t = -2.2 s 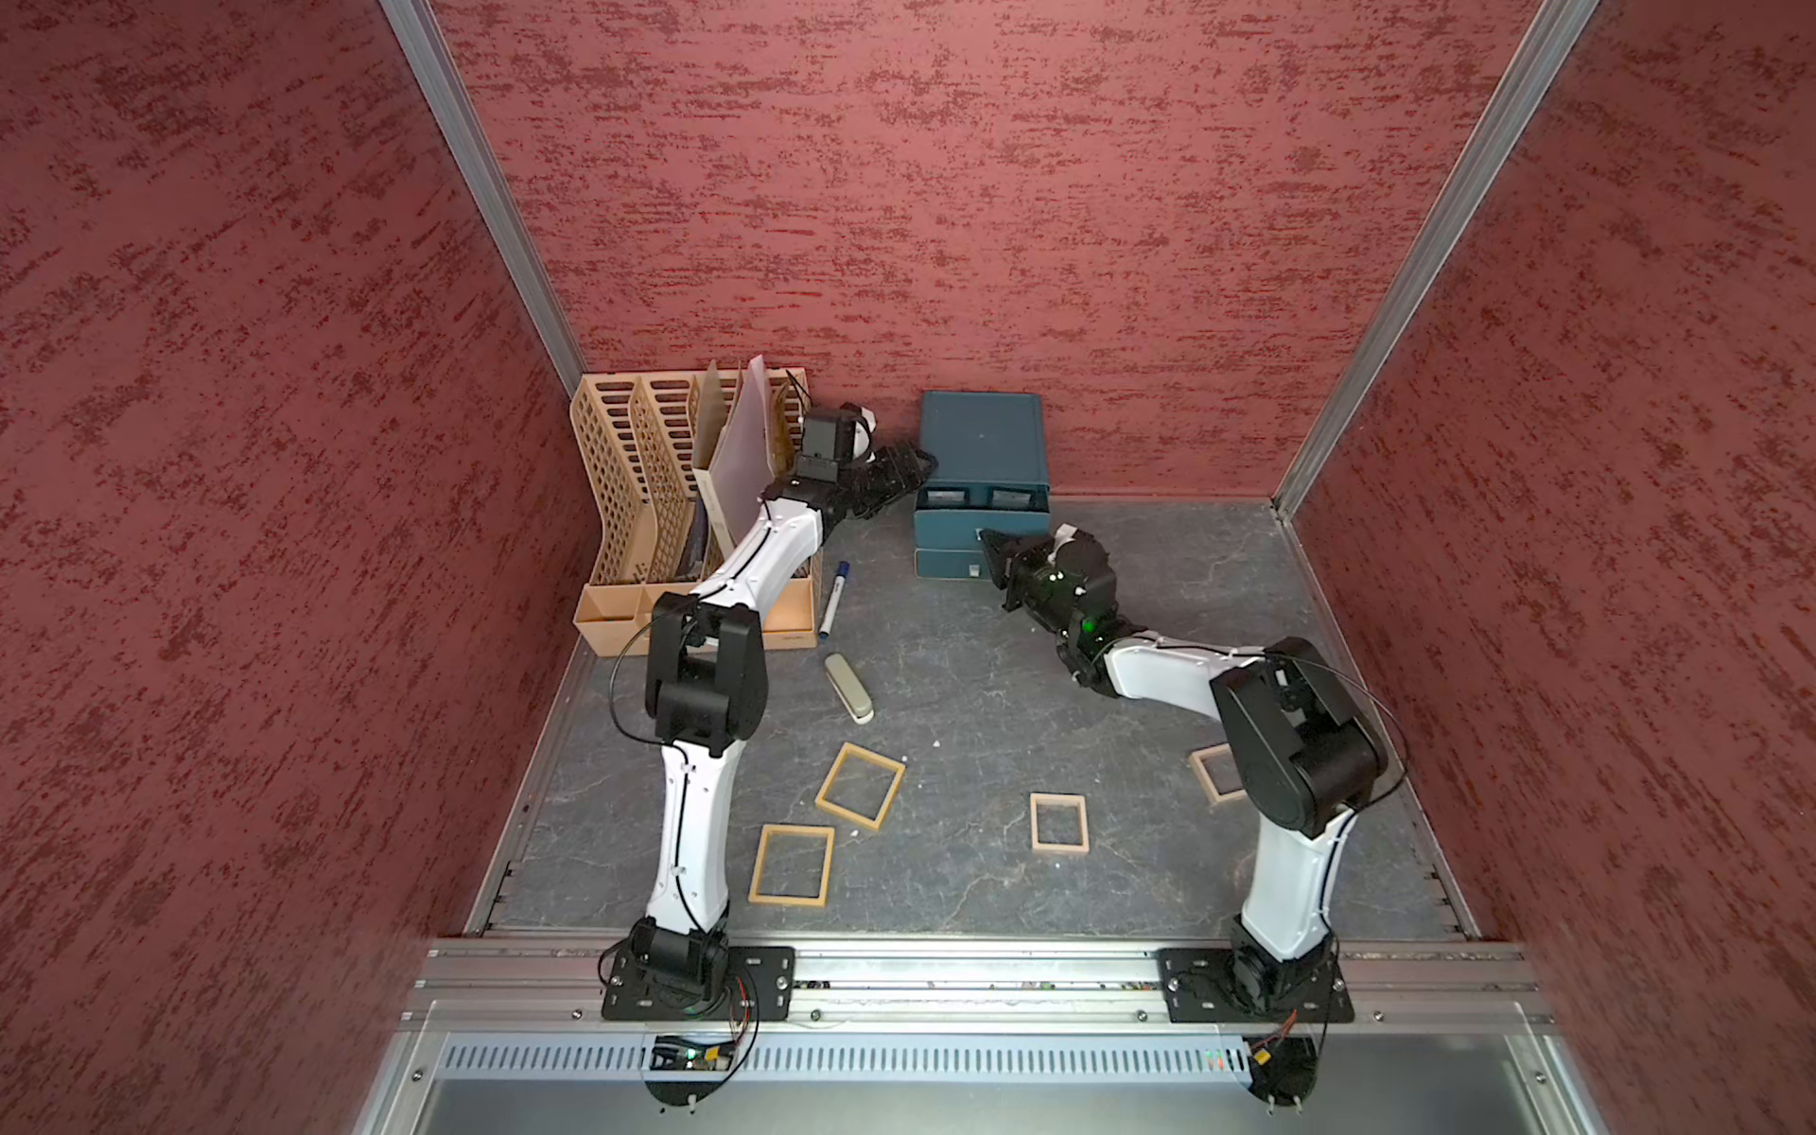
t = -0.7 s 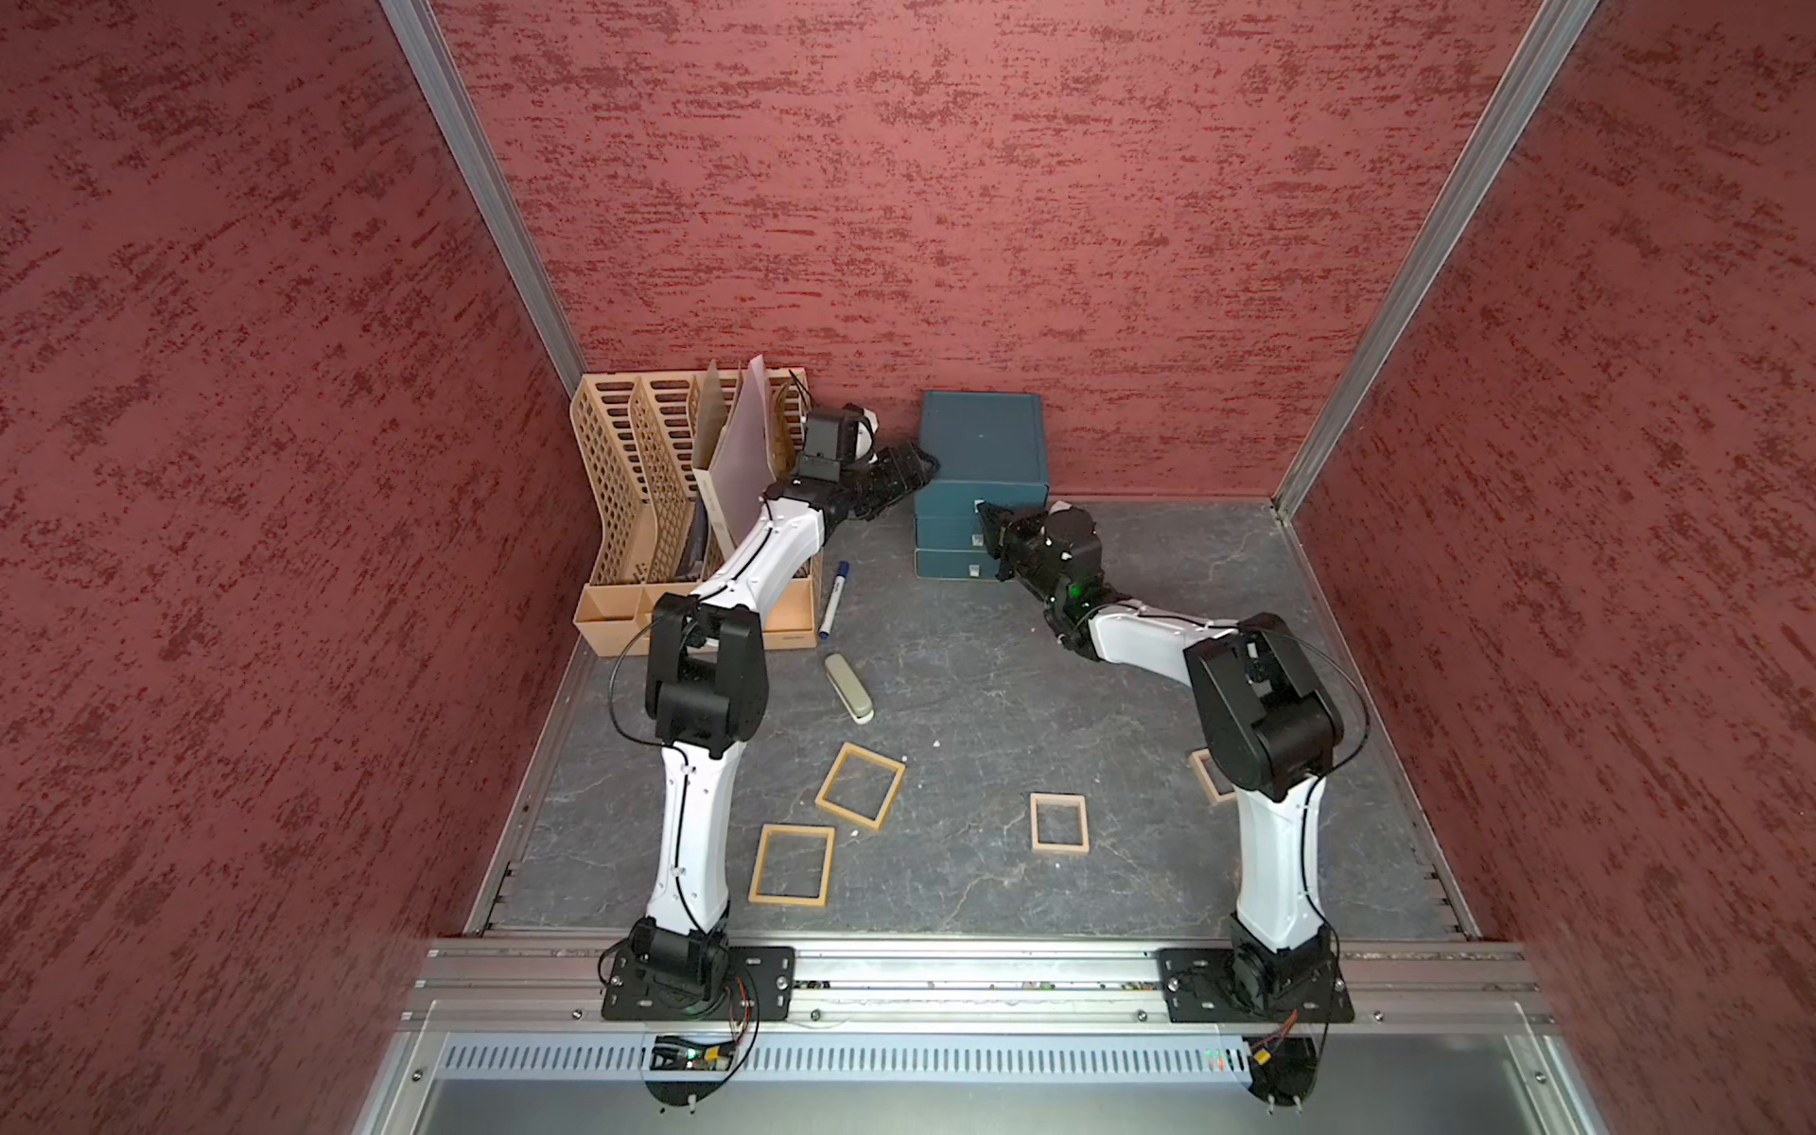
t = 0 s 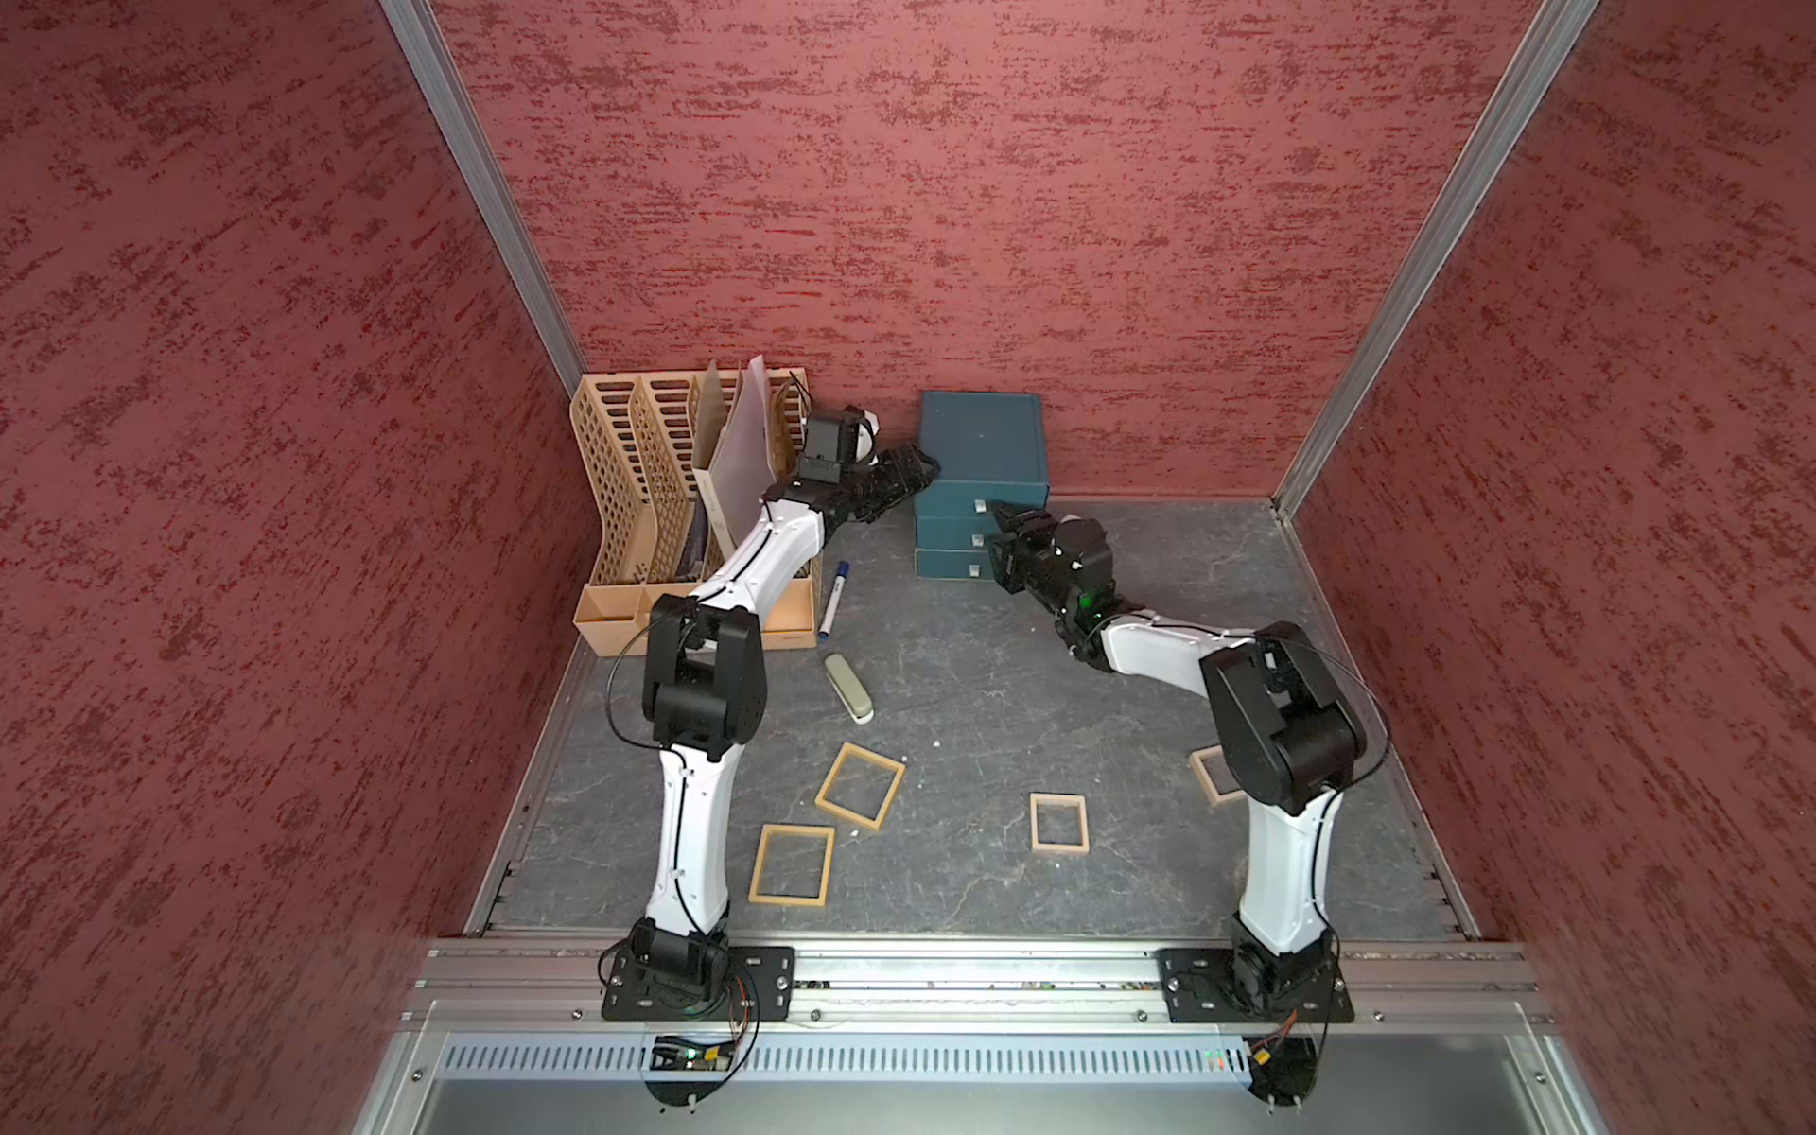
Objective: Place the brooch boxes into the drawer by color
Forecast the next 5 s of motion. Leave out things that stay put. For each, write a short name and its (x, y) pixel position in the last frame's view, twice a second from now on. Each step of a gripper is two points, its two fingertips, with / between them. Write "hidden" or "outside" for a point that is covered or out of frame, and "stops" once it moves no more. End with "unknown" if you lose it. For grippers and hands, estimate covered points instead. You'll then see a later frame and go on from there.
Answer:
teal middle drawer: (979, 533) (979, 533) (979, 533) (979, 533) (979, 533) (979, 537) (979, 550) (979, 558) (976, 570) stops
robot's right gripper: (999, 502)/(994, 534) (998, 541)/(994, 572) (985, 537)/(982, 560) (982, 529)/(980, 546) (985, 536)/(985, 537) (985, 538)/(985, 539) (984, 567)/(983, 568) (982, 589)/(982, 590) (982, 611)/(982, 612) (981, 627)/(981, 629) (981, 632)/(981, 633)

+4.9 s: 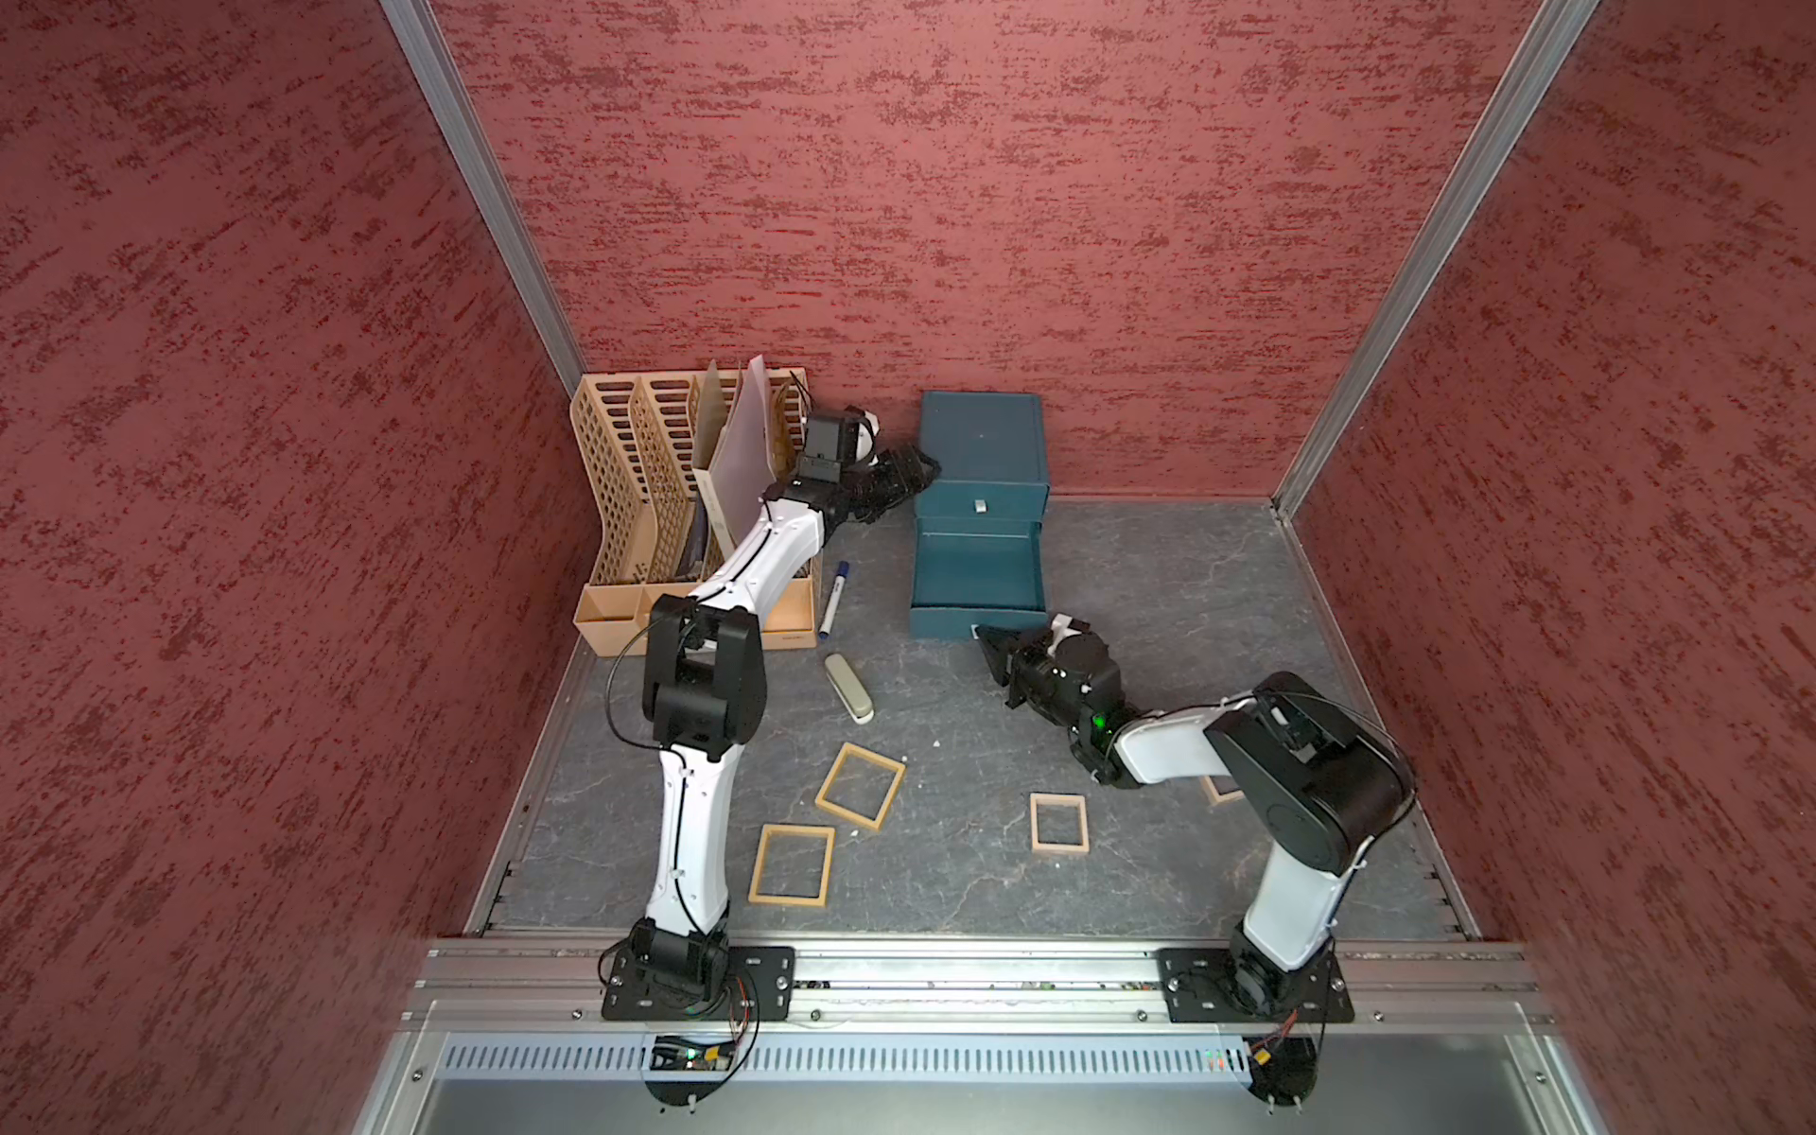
robot's left gripper: (903, 492)/(939, 468) (903, 492)/(939, 468) (903, 492)/(940, 468) (901, 493)/(940, 468) (898, 497)/(941, 469) (898, 497)/(941, 468) (880, 451)/(927, 420) (842, 573)/(903, 545) (797, 749)/(838, 735) (814, 784)/(837, 777) (819, 778)/(839, 773)
robot's right gripper: (980, 630)/(980, 631) (982, 633)/(982, 634) (982, 628)/(981, 647) (985, 617)/(982, 652) (993, 612)/(997, 659) (1027, 652)/(1075, 690) (1051, 709)/(1118, 731) (1051, 716)/(1118, 734) (1052, 697)/(1109, 712) stops

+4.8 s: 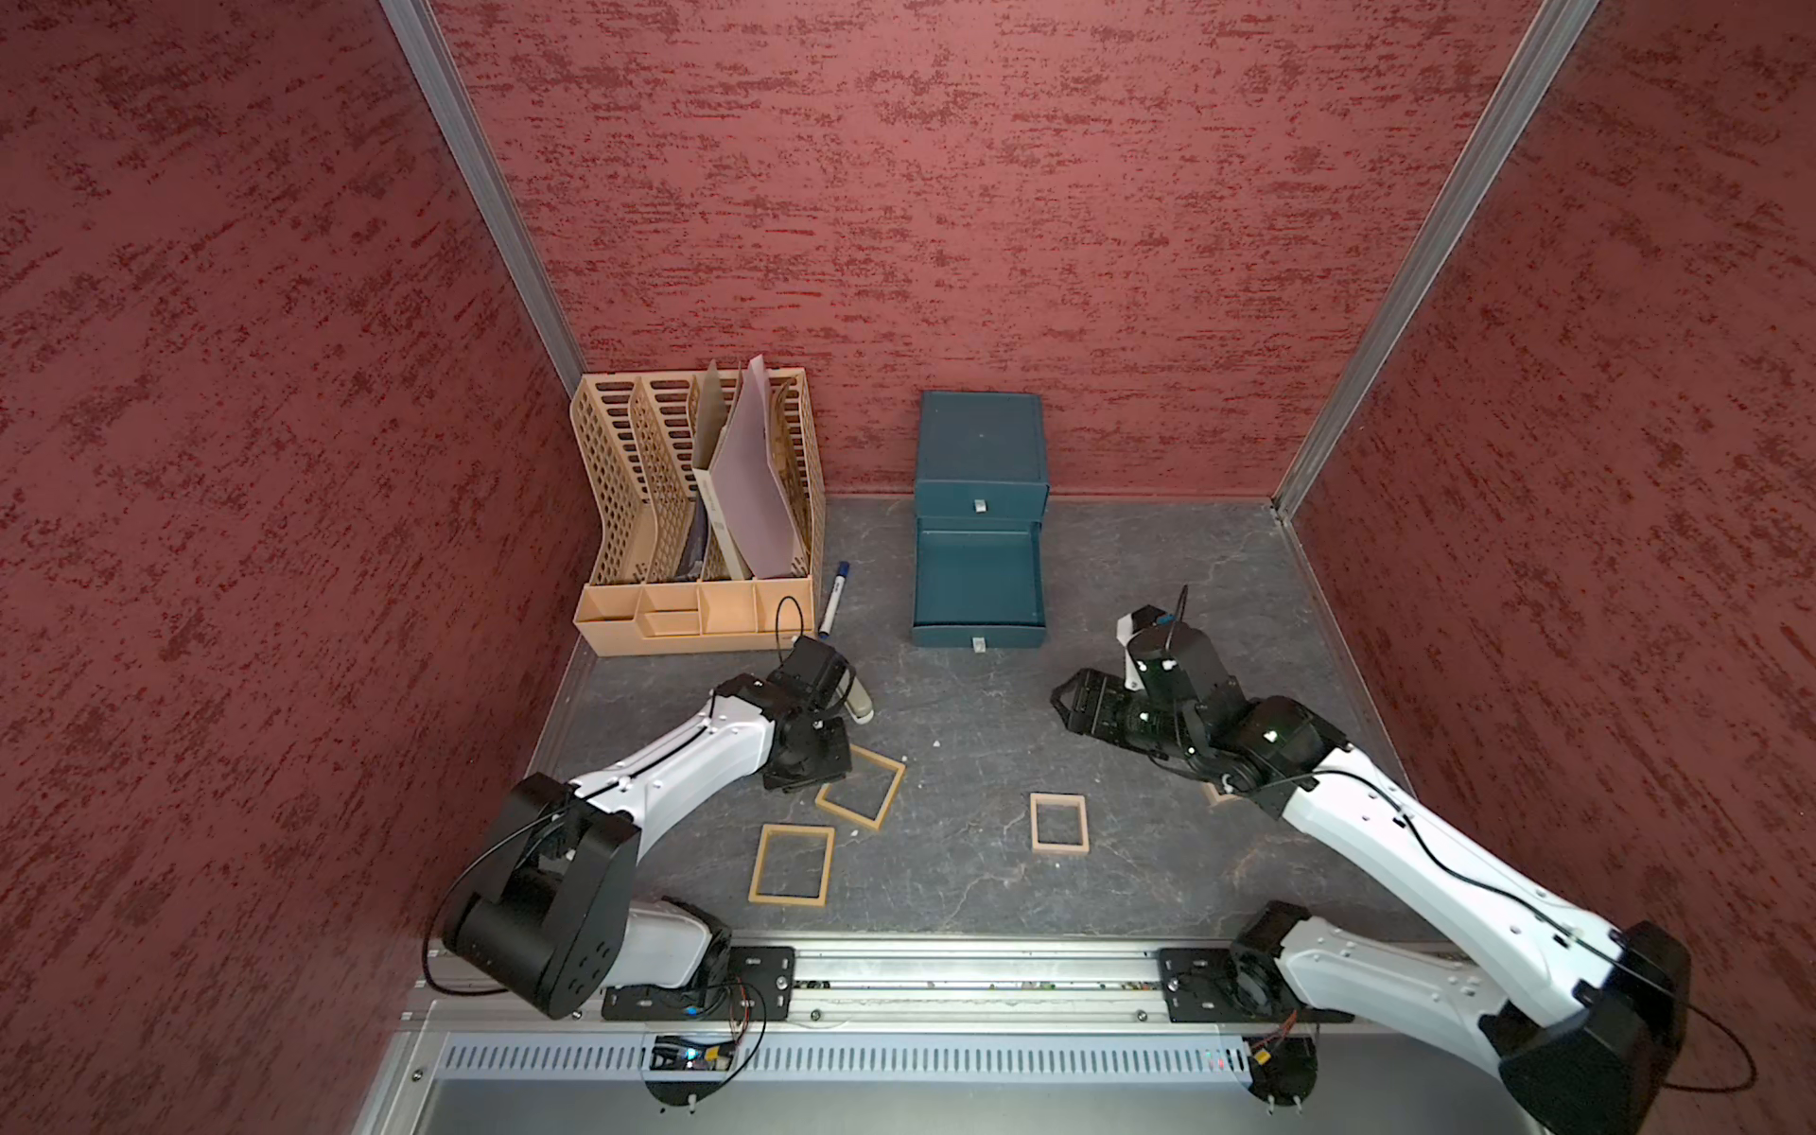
yellow square brooch box: (860, 786) (860, 784) (860, 775) (866, 770) (889, 725) (933, 607) (963, 567) (967, 580) (965, 592) stops
robot's left gripper: (816, 777)/(839, 772) (822, 778)/(838, 775) (826, 780)/(836, 778) (832, 781)/(838, 780) (849, 730)/(855, 729) (900, 612)/(905, 611) (932, 571)/(937, 571) (936, 584)/(941, 583) (935, 594)/(940, 594) (932, 588)/(955, 587) (919, 530)/(947, 527)

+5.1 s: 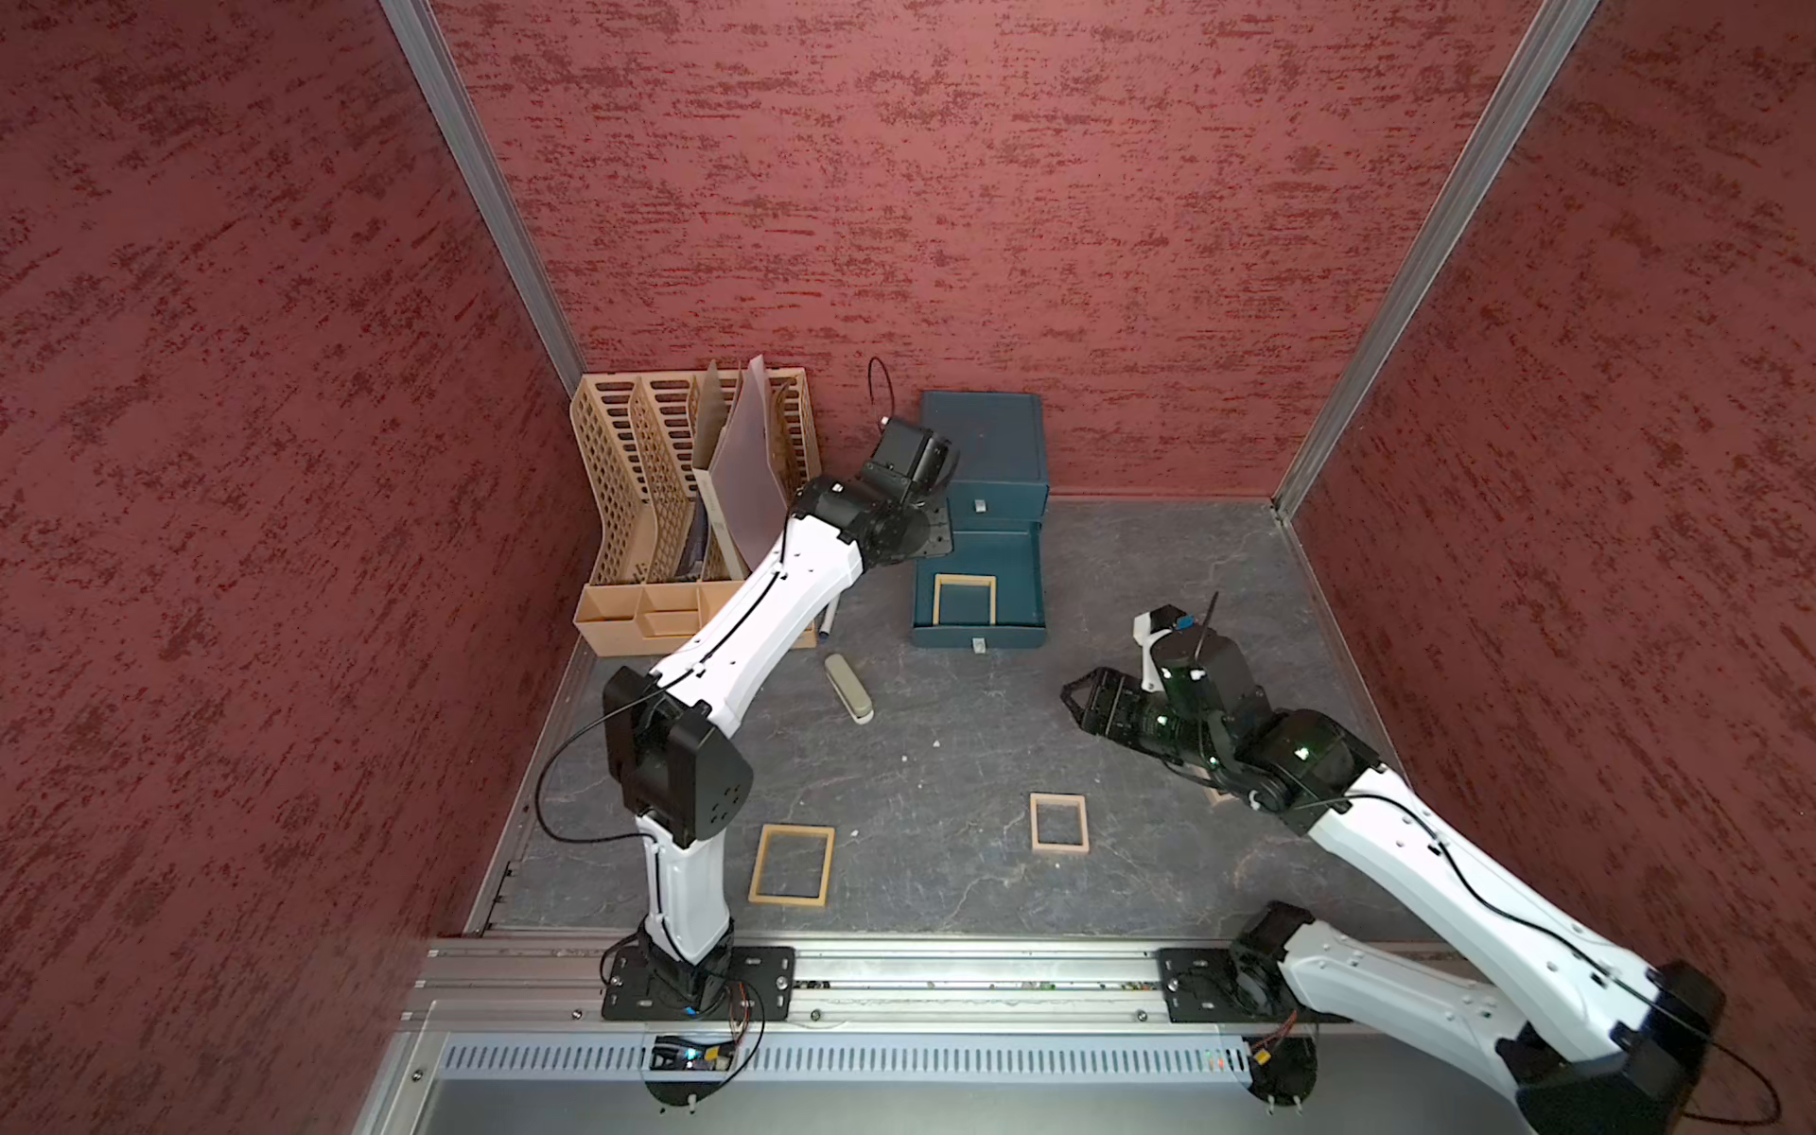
yellow square brooch box: (792, 865) (792, 865) (792, 865) (792, 865) (792, 865) (792, 865) (795, 864) (853, 773) (915, 668) (953, 594) (970, 571)
robot's left gripper: (908, 537)/(936, 533) (846, 624)/(872, 619) (825, 704)/(846, 699) (817, 836)/(835, 834) (819, 864)/(836, 861) (821, 870)/(837, 868) (828, 871)/(834, 870) (899, 775)/(906, 774) (951, 660)/(957, 659) (984, 590)/(990, 590) (1002, 571)/(1007, 572)

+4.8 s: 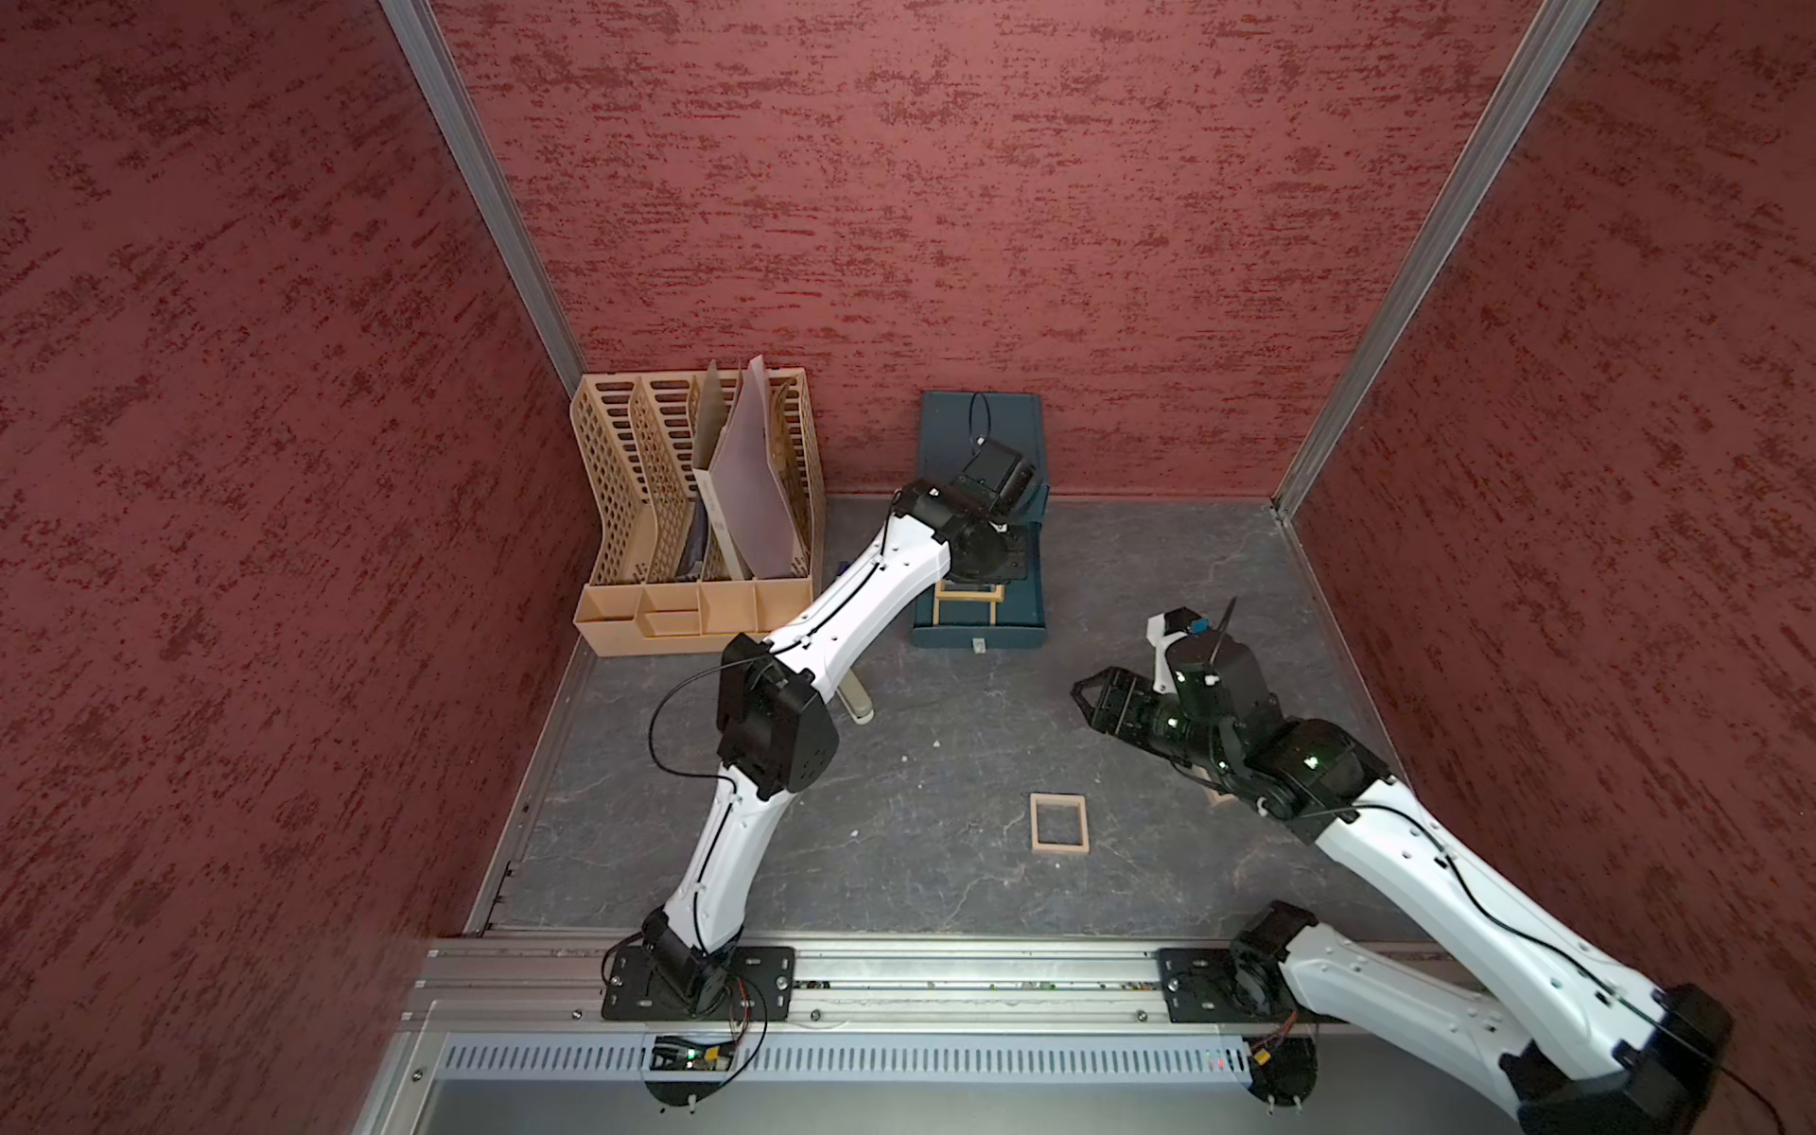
robot's left gripper: (1000, 568)/(1006, 568) (997, 581)/(1003, 581) (994, 582)/(1000, 583) (993, 588)/(998, 589) (987, 593)/(1002, 594) (980, 554)/(1025, 553) (903, 471)/(950, 449) (901, 473)/(934, 450) (901, 487)/(933, 467) stops
robot's right gripper: (1074, 690)/(1115, 708) (1076, 690)/(1117, 708) (1076, 690)/(1117, 708) (1076, 691)/(1118, 709) (1078, 694)/(1119, 713) (1068, 696)/(1109, 714) (1028, 684)/(1057, 706) (1020, 688)/(1043, 714) (1016, 679)/(1035, 705) (997, 649)/(1003, 671) (989, 646)/(991, 664)

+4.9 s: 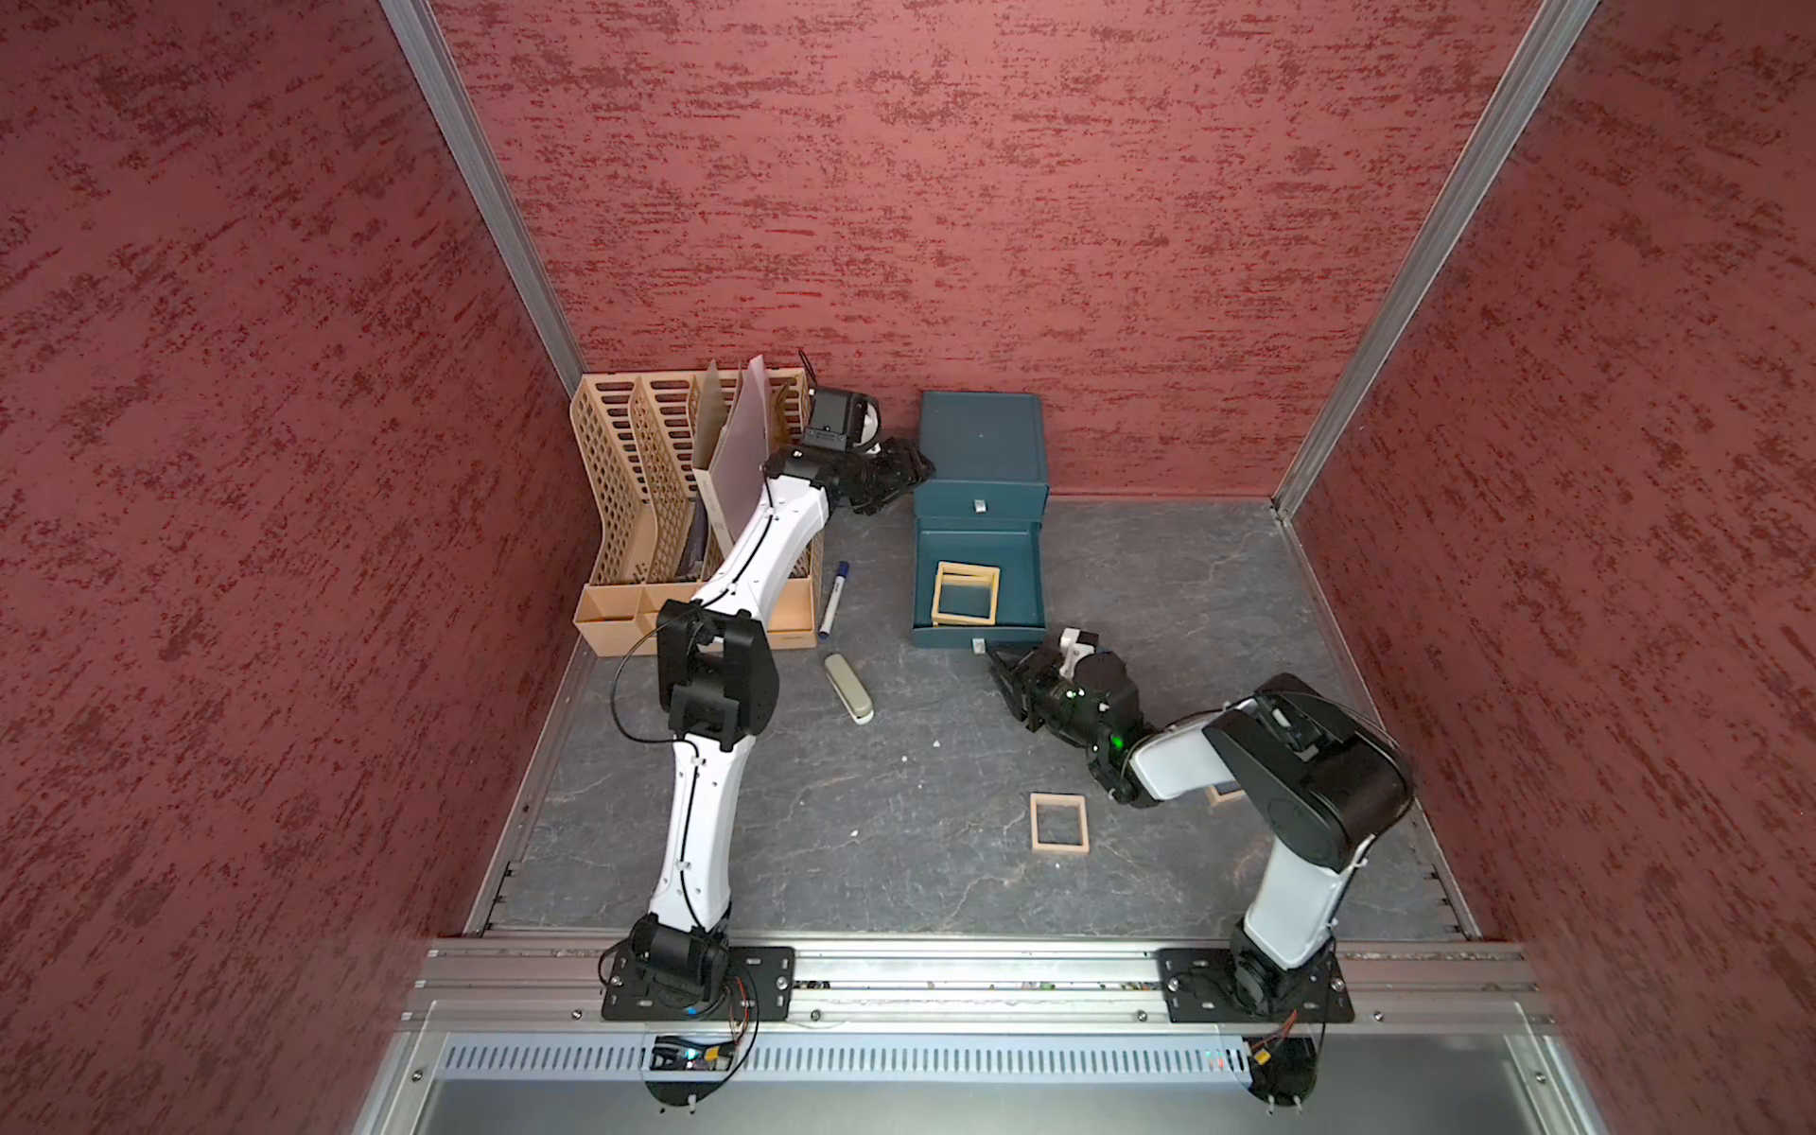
teal middle drawer: (979, 587) (979, 587) (979, 587) (976, 587) (974, 575) (978, 566) (979, 555) (979, 543) stops
yellow square brooch box: (965, 604) (965, 604) (965, 604) (962, 604) (959, 587) (964, 575) (965, 556) hidden hidden hidden hidden
yellow square brooch box: (965, 593) (965, 593) (965, 593) (965, 593) (960, 576) (966, 563) (968, 545) (965, 530) hidden hidden hidden
robot's right gripper: (990, 647)/(992, 666) (987, 648)/(987, 662) (982, 636)/(982, 648) (980, 643)/(980, 644) (975, 615)/(975, 615) (987, 603)/(987, 604) (987, 578)/(987, 579) (985, 557)/(985, 558) (984, 544)/(984, 545) (985, 538)/(985, 539) (992, 534)/(989, 554)

